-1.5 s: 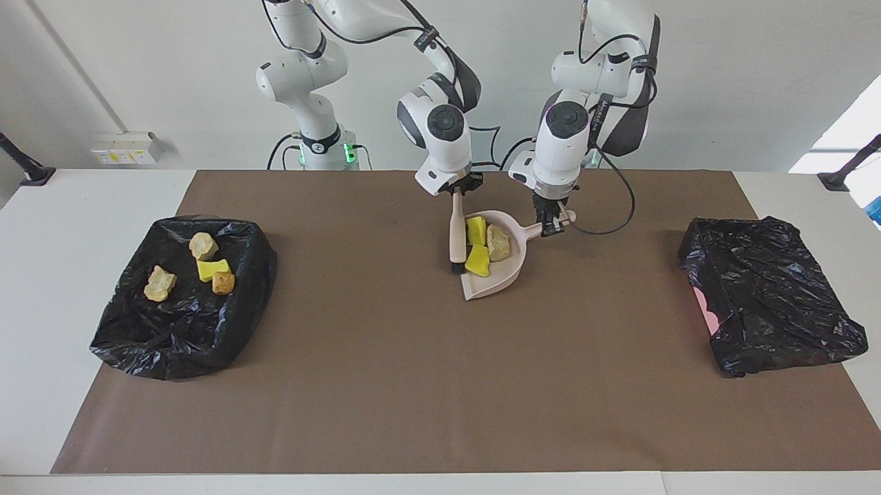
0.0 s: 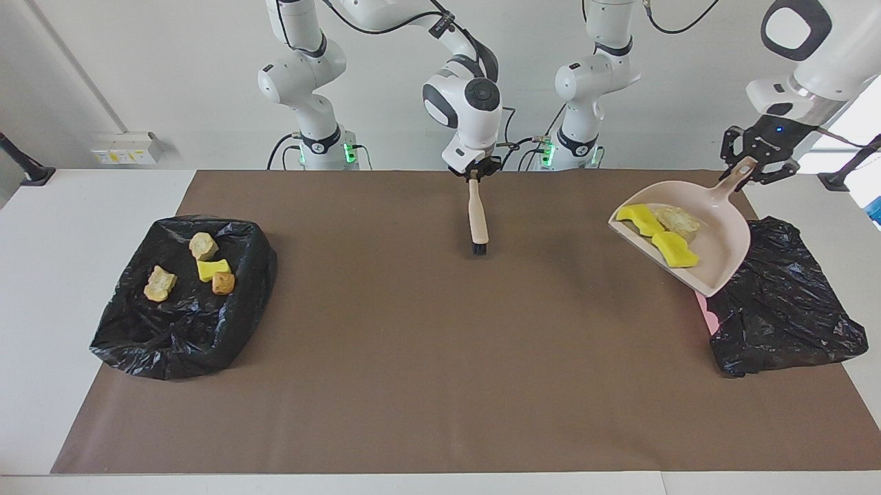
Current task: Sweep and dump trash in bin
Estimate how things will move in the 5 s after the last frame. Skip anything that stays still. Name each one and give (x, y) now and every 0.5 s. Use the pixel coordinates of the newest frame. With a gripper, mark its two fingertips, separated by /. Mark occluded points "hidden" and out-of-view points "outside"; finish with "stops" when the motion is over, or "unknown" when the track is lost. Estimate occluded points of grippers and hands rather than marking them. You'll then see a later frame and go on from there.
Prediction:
pink dustpan: (687, 231) (768, 236) (818, 243) (824, 252) (831, 256) (827, 243) (765, 243) (678, 249) (568, 262) (488, 293) (470, 317)
yellow sponge piece: (639, 217) (715, 226) (759, 236) (746, 253) (732, 263) (731, 264) hidden hidden (731, 264) stops
yellow sponge piece: (673, 249) (754, 254) (798, 267) (781, 285) stops
beige crumpled scrap: (677, 220) (754, 226) (799, 237) (783, 254) (765, 262) stops
robot's left gripper: (725, 180)/(738, 188) (808, 167)/(824, 174) (863, 189)/(880, 196) (880, 191)/outside outside outside (812, 173)/(829, 182) (708, 180)/(725, 186) (570, 193)/(586, 196) (493, 231)/(507, 234) (476, 259)/(489, 262)
robot's right gripper: (469, 180)/(478, 180) (475, 172)/(484, 171) (470, 172)/(487, 170) (460, 166)/(493, 164) (403, 169)/(442, 167) (333, 190)/(377, 183) (243, 194)/(294, 191) (198, 179)/(249, 180) (179, 178)/(228, 182) (169, 175)/(216, 180) (171, 177)/(219, 180)

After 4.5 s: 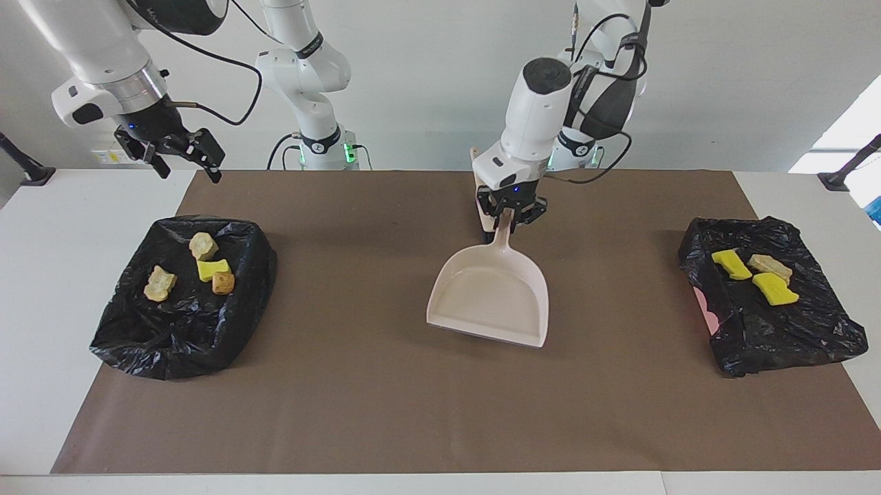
pink dustpan: (490, 290) (470, 318) (467, 309) stops
robot's left gripper: (500, 225)/(514, 228) (477, 260)/(490, 263) (465, 253)/(478, 255) (459, 255)/(489, 258) (494, 256)/(532, 256) (574, 225)/(615, 224) (622, 206)/(663, 204) (677, 190)/(719, 192) (699, 186)/(747, 187) (686, 174)/(736, 175) (687, 175)/(736, 176)

